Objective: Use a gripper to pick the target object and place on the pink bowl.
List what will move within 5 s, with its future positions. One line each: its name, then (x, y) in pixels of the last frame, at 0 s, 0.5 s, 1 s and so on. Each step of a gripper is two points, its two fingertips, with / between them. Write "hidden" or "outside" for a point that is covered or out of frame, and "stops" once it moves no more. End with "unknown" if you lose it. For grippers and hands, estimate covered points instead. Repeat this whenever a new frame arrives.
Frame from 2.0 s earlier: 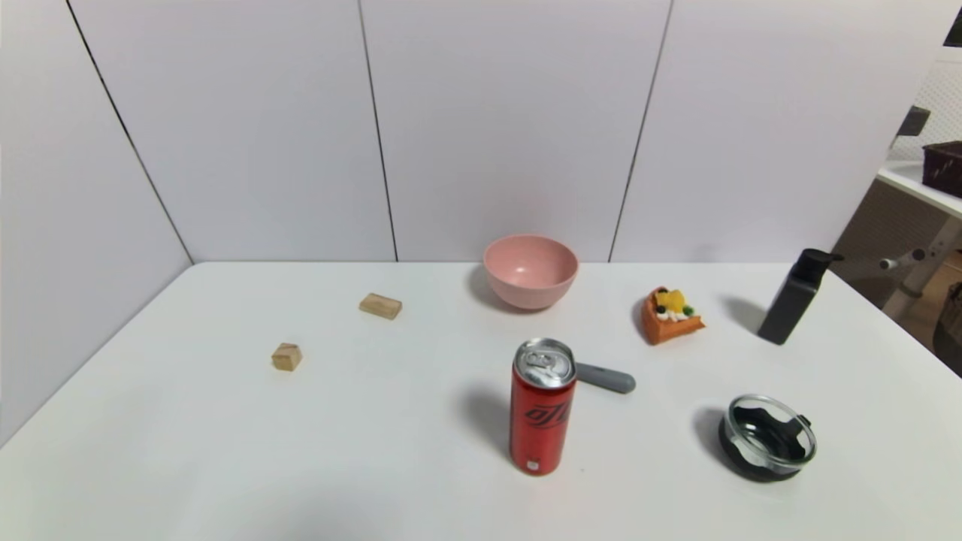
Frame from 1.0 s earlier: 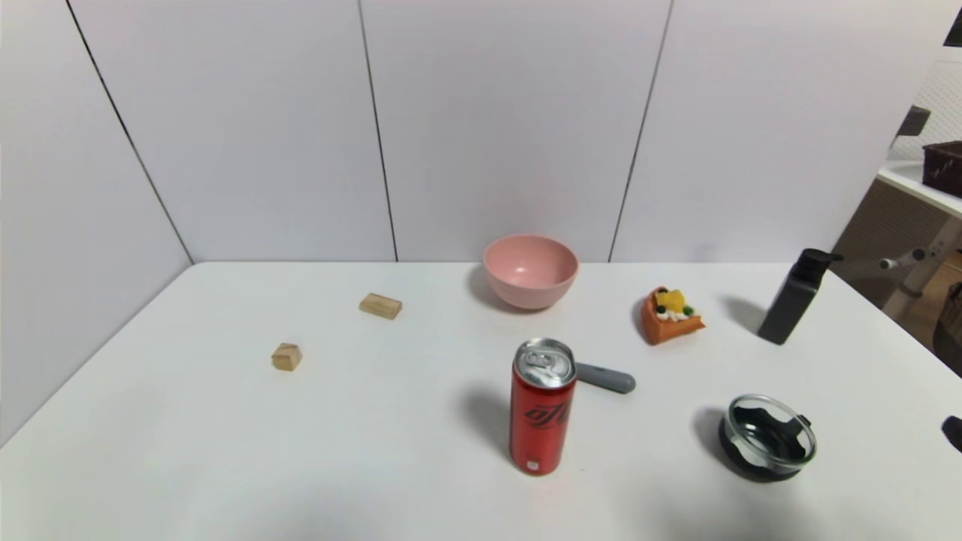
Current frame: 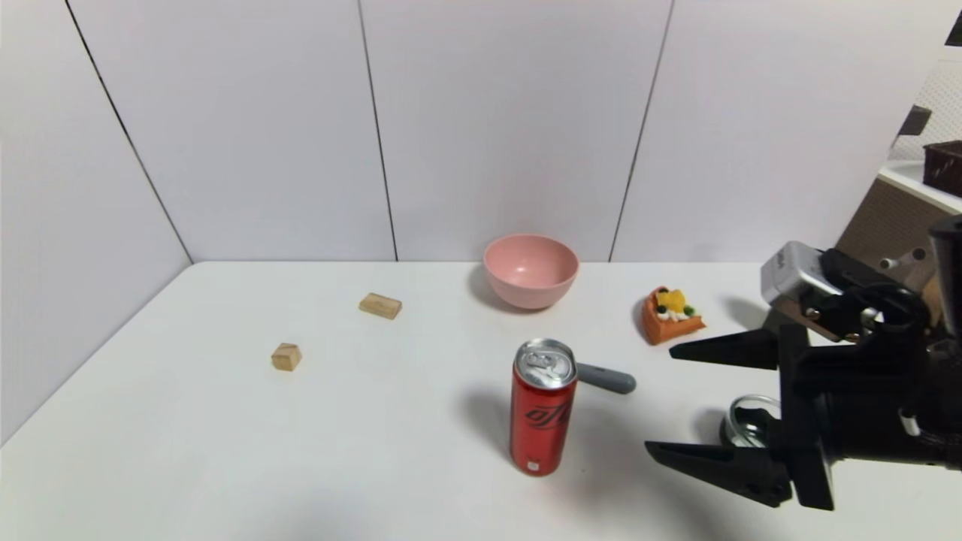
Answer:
red soda can: (541, 406) (541, 406) (541, 406) (541, 406) (540, 404) (537, 406) (541, 401) (545, 405) (550, 395) (553, 313) (544, 213)
robot's right gripper: (643, 435)/(669, 346) (581, 458)/(607, 368) (531, 453)/(560, 370) (498, 428)/(531, 355) (489, 419)/(524, 350) (493, 425)/(526, 359) (506, 414)/(524, 376) (514, 416)/(532, 378) (518, 404)/(536, 366) (518, 319)/(540, 292) (511, 213)/(535, 197)

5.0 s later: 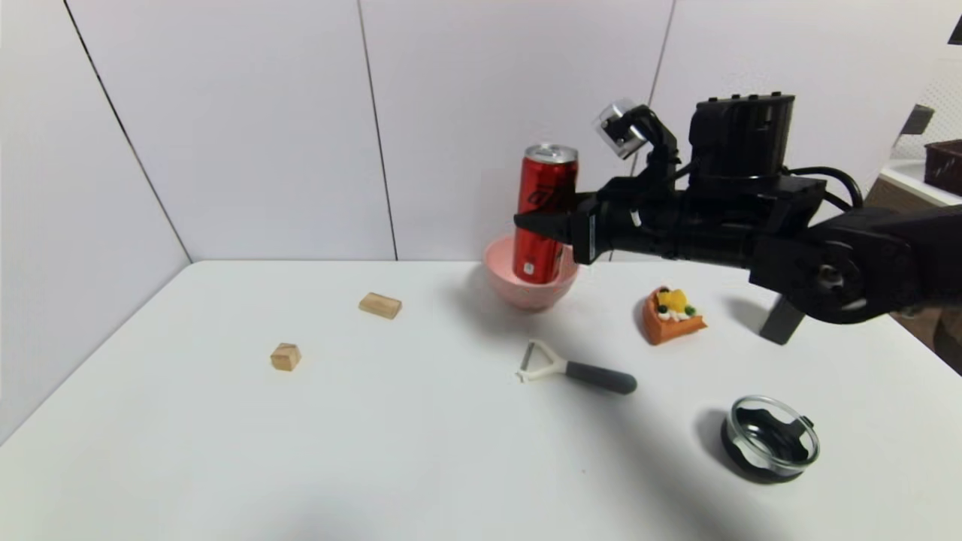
red soda can: (544, 213) (534, 205) (527, 221) (523, 232) (523, 239) stops
robot's right gripper: (511, 213)/(535, 197) (504, 200)/(527, 188) (503, 220)/(524, 208) (500, 228)/(521, 217) (500, 235)/(520, 224) (503, 243)/(522, 232) (498, 242)/(529, 224) (512, 229)/(549, 210) (614, 246)/(661, 228) (849, 397)/(931, 367) (920, 522)/outside

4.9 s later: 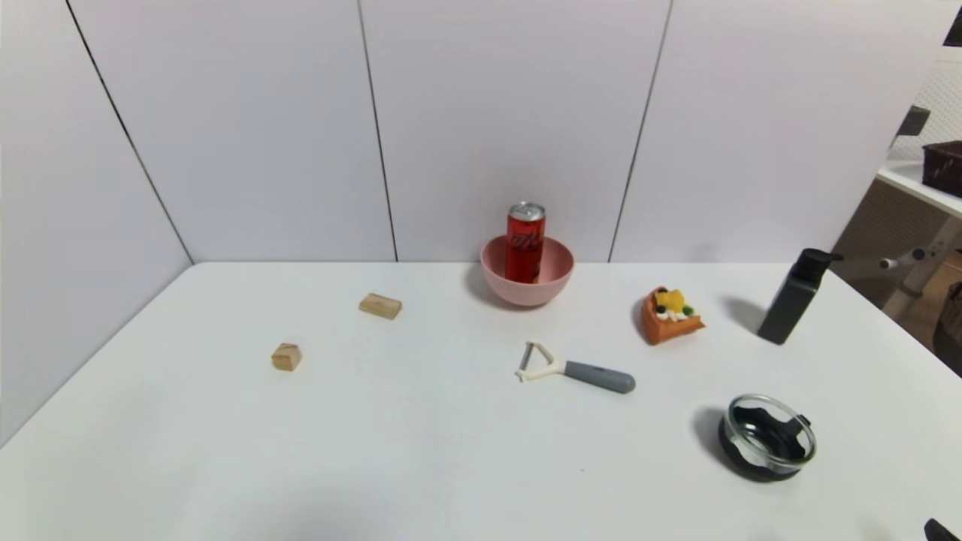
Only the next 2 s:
robot's right gripper: (920, 513)/outside (930, 526)/outside outside outside outside

